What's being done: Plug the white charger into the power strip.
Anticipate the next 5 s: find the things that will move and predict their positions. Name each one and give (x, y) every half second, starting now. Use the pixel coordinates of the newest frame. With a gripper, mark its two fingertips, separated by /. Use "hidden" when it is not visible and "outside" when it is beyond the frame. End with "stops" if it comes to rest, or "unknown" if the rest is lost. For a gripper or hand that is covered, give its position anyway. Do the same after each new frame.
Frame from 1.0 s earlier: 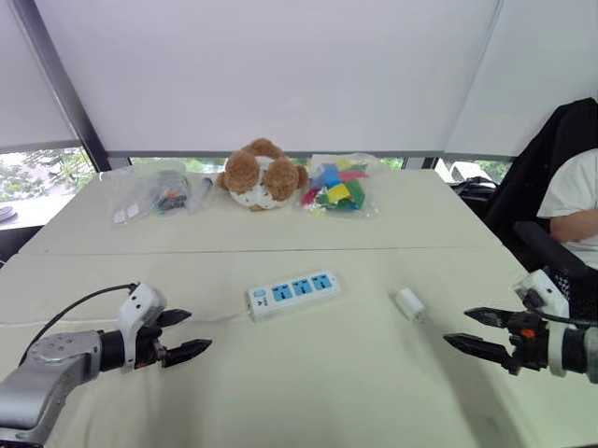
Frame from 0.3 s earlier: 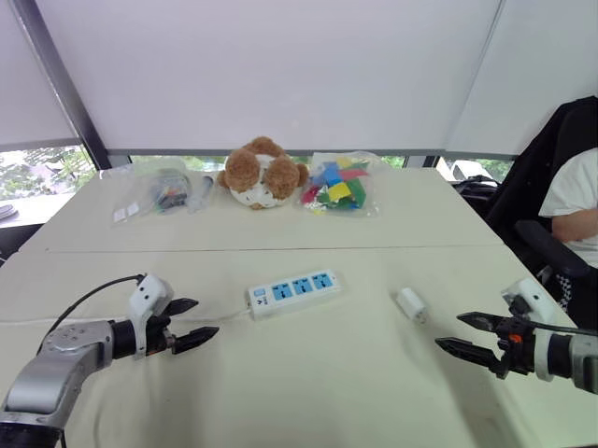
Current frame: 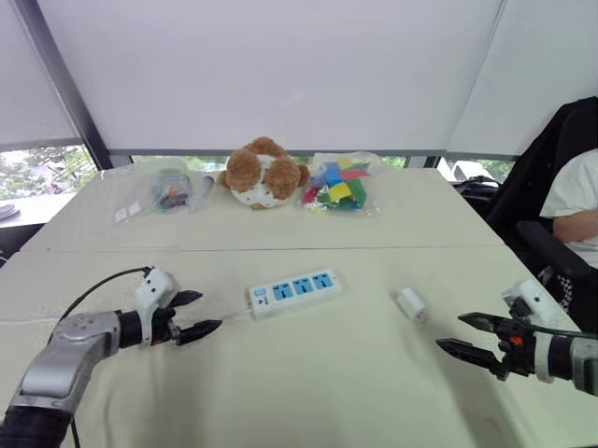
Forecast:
white charger: (412, 304) (412, 305) (415, 306) (419, 306) (423, 307) (428, 310) (431, 313) (408, 275) (356, 279) (357, 295) (354, 304)
white and blue power strip: (294, 293) (294, 292) (298, 292) (302, 291) (308, 292) (315, 294) (316, 294) (321, 304) (327, 323) (321, 323) (320, 324)
left gripper: (223, 321)/(203, 295) (256, 311)/(242, 281) (281, 314)/(267, 282) (282, 311)/(269, 282) (285, 313)/(273, 284) (292, 317)/(279, 287) (294, 317)/(281, 288) (293, 324)/(286, 291) (292, 337)/(291, 302) (287, 337)/(288, 302) (286, 338)/(287, 304)
right gripper: (435, 341)/(458, 317) (406, 315)/(428, 290) (383, 320)/(401, 292) (398, 309)/(417, 284) (414, 291)/(434, 272) (406, 299)/(425, 284) (414, 315)/(427, 299) (394, 278)/(404, 261) (344, 278)/(354, 263) (345, 294)/(354, 280) (342, 304)/(351, 289)

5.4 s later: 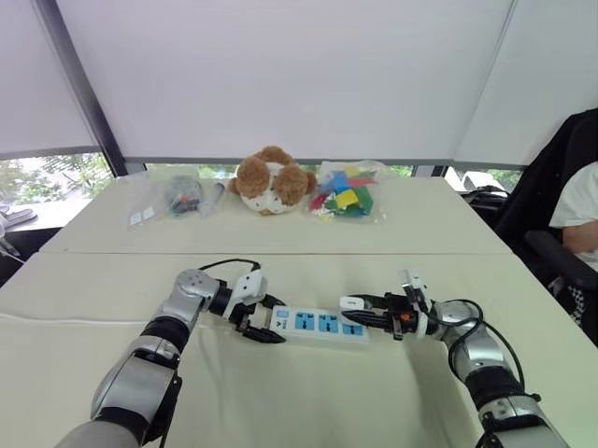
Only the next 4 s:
white charger: (351, 311) (340, 315) (335, 316) (345, 317) (351, 315) (355, 311) (359, 308) (359, 307) (356, 300)
white and blue power strip: (320, 326) (308, 331) (304, 333) (310, 332) (316, 330) (320, 328) (325, 327) (326, 323) (323, 316)
left gripper: (286, 340)/(286, 305) (275, 346)/(275, 311) (272, 349)/(271, 314) (277, 346)/(277, 312) (282, 344)/(282, 309) (287, 342)/(287, 308) (292, 341)/(292, 306) (294, 341)/(294, 304) (294, 336)/(292, 299)
right gripper: (340, 313)/(348, 297) (329, 318)/(336, 301) (325, 320)/(331, 303) (331, 327)/(336, 300) (335, 323)/(338, 298) (337, 317)/(340, 297) (340, 310)/(341, 296) (349, 297)/(355, 270) (371, 302)/(379, 260)

